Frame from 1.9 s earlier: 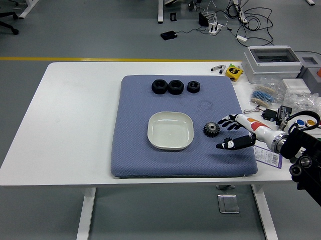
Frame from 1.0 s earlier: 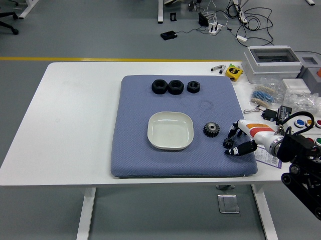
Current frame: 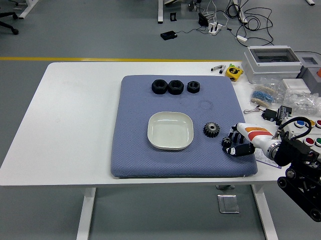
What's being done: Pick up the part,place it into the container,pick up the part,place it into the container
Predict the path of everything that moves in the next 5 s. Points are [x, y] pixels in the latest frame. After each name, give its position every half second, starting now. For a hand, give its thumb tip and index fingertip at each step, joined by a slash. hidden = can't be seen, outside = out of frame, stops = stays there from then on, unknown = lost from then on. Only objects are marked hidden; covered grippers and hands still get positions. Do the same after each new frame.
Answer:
small black gear: [227, 143] [224, 137] [210, 123] [176, 125] [174, 130] [179, 122] stops
five-fingered robot hand: [226, 149]/[228, 138] [224, 144]/[227, 132] [210, 132]/[212, 118] [176, 132]/[178, 115] [175, 129]/[175, 101] [186, 124]/[188, 85] [216, 128]/[218, 94] [207, 139]/[208, 113] [210, 137]/[211, 116] [208, 139]/[210, 121] [207, 140]/[210, 123]

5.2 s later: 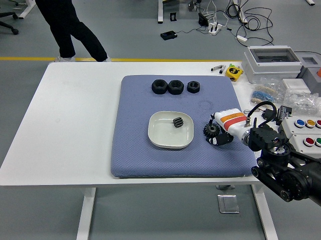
large black gear: [212, 130] [203, 123] [198, 121] [198, 122] [198, 122] [198, 122] [198, 122] [199, 124] [200, 127] stops
five-fingered robot hand: [207, 140]/[210, 123] [204, 124]/[206, 111] [205, 118]/[205, 110] [203, 124]/[201, 110] [198, 133]/[191, 104] [200, 136]/[191, 111] [203, 136]/[195, 115] [201, 135]/[194, 116] [200, 136]/[194, 118] [199, 136]/[196, 119] [200, 136]/[199, 118]

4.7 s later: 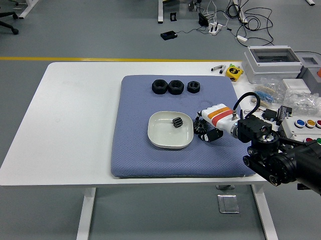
small black gear: [178, 122] [178, 122] [178, 122] [178, 122] [177, 121] [177, 120] [174, 117] stops
large black gear: [201, 127] [202, 127] [205, 126] [206, 123] [202, 117] [199, 110] [204, 108] [211, 113] [218, 115] [222, 113] [201, 114]
five-fingered robot hand: [199, 136]/[197, 119] [200, 135]/[200, 118] [205, 134]/[205, 117] [206, 131]/[206, 115] [202, 126]/[202, 108] [199, 120]/[198, 102] [205, 117]/[202, 99] [212, 122]/[210, 105] [219, 123]/[217, 106] [223, 122]/[220, 105] [203, 123]/[199, 106]

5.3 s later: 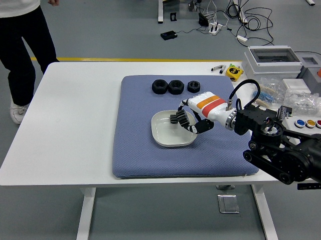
small black gear: [174, 119] [174, 119] [174, 119] [174, 119] [175, 122] [176, 127] [177, 130] stops
large black gear: [183, 118] [180, 131] [180, 128] [184, 130] [187, 134] stops
five-fingered robot hand: [185, 126]/[180, 109] [184, 139]/[177, 121] [185, 136]/[176, 114] [183, 127]/[165, 94] [187, 92]/[184, 54] [220, 75]/[230, 47] [255, 88]/[258, 73] [268, 112]/[261, 102] [265, 119]/[259, 113] [264, 118]/[255, 113] [265, 116]/[251, 112]

